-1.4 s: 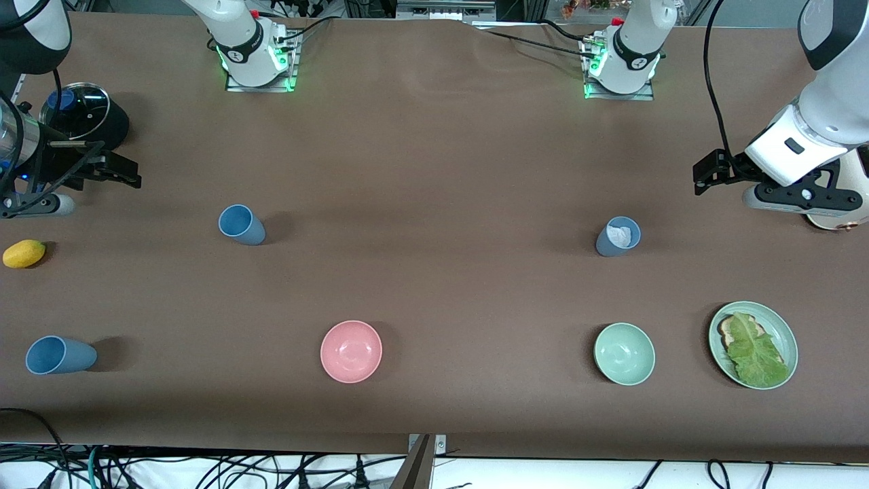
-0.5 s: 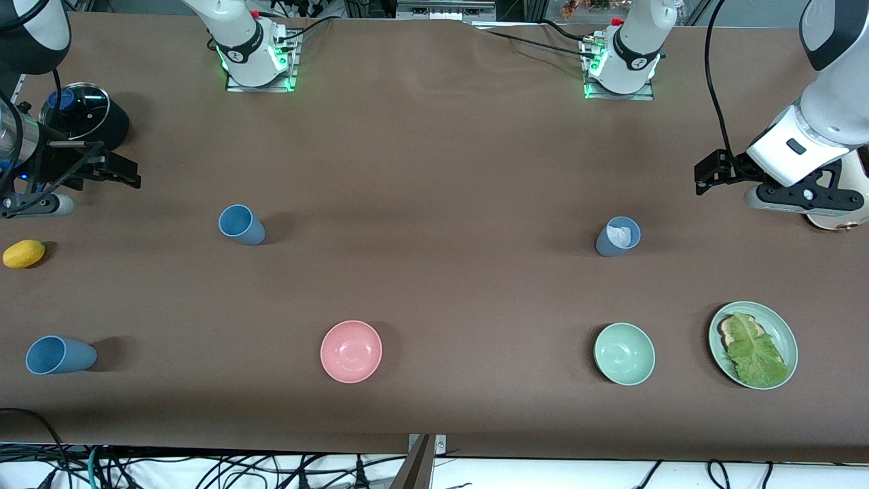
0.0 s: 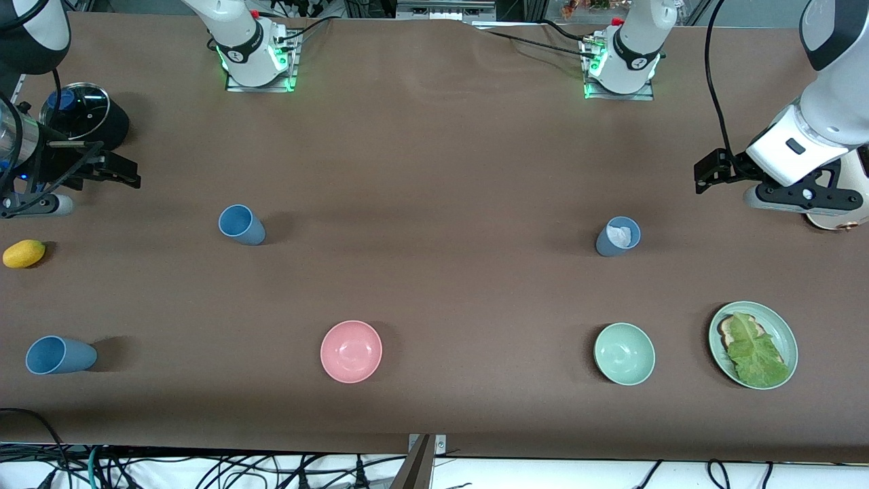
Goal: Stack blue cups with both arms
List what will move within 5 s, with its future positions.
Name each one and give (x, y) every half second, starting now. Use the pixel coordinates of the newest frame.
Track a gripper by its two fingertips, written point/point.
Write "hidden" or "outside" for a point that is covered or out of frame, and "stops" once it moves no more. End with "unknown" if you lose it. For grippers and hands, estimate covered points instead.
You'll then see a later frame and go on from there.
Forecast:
robot's left gripper: (699, 188)/(753, 194) (693, 186)/(747, 194) (688, 185)/(743, 194) (690, 186)/(745, 194) (684, 184)/(739, 193) (684, 184)/(739, 193) (675, 195)/(726, 203) (642, 219)/(686, 227) (626, 245)/(664, 254) (627, 242)/(643, 246) (619, 237)/(655, 245)
robot's right gripper: (84, 185)/(136, 183) (84, 185)/(136, 183) (84, 185)/(136, 183) (84, 185)/(136, 183) (84, 185)/(136, 183) (92, 187)/(143, 185) (128, 207)/(174, 204) (171, 230)/(211, 227) (183, 229)/(221, 226) (193, 229)/(229, 226) (210, 228)/(227, 228)

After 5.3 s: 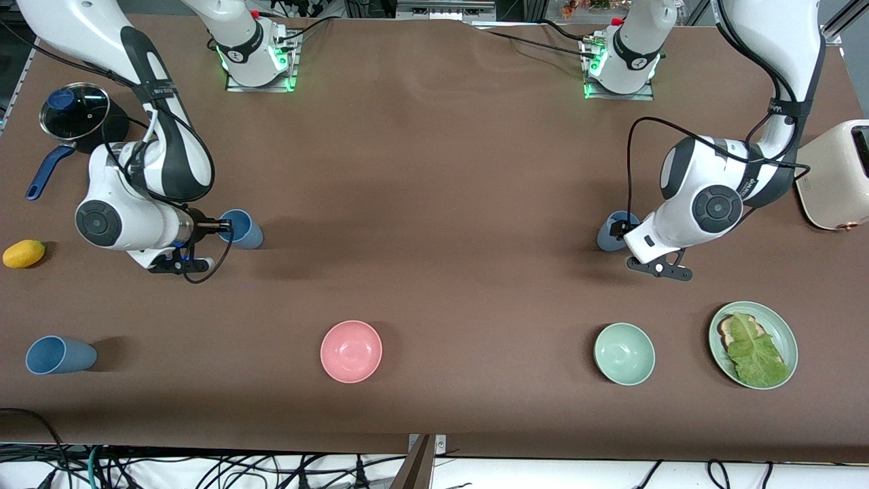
blue cup: (240, 230) (231, 234) (221, 239) (218, 242) (240, 243) (288, 235) (338, 222) (403, 217) (423, 210) (434, 205) (433, 203)
blue cup with pale inside: (618, 231) (615, 233) (613, 235) (567, 227) (483, 217) (432, 213) stops
robot's left gripper: (619, 236)/(655, 244) (622, 229)/(657, 237) (628, 240)/(637, 241) (593, 229)/(595, 229) (481, 215)/(483, 216) (439, 217)/(448, 216) (449, 198)/(487, 196) (514, 218)/(558, 219) (586, 201)/(635, 206) (676, 171)/(729, 173) (694, 165)/(747, 164)
robot's right gripper: (221, 227)/(223, 227) (212, 232)/(214, 232) (198, 236)/(200, 236) (192, 241)/(194, 241) (217, 240)/(219, 240) (275, 227)/(277, 228) (322, 214)/(324, 214) (389, 205)/(391, 206) (417, 196)/(419, 197) (423, 192)/(424, 193) (419, 187)/(421, 188)

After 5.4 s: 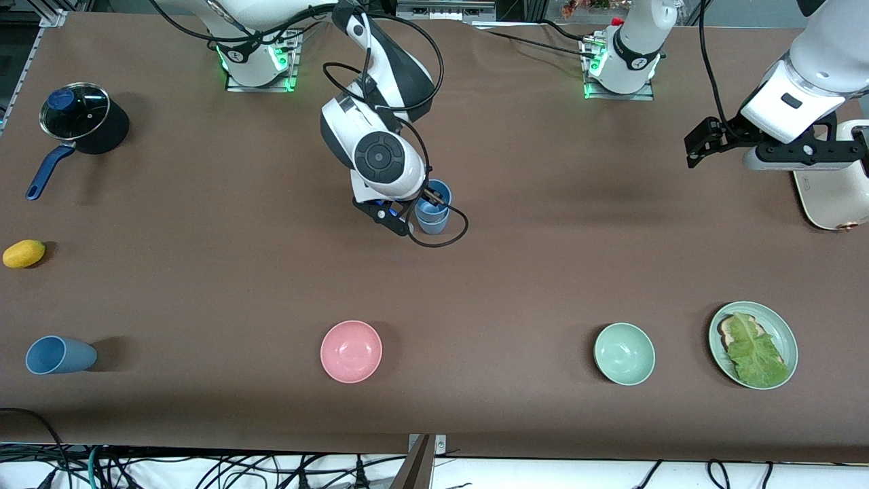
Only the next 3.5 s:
robot's right gripper: (418, 189)/(420, 190) (409, 186)/(429, 199) (304, 193)/(344, 211) (220, 212)/(264, 224) (130, 224)/(177, 230) (70, 159)/(122, 162) (83, 164)/(134, 167) (83, 164)/(134, 167)

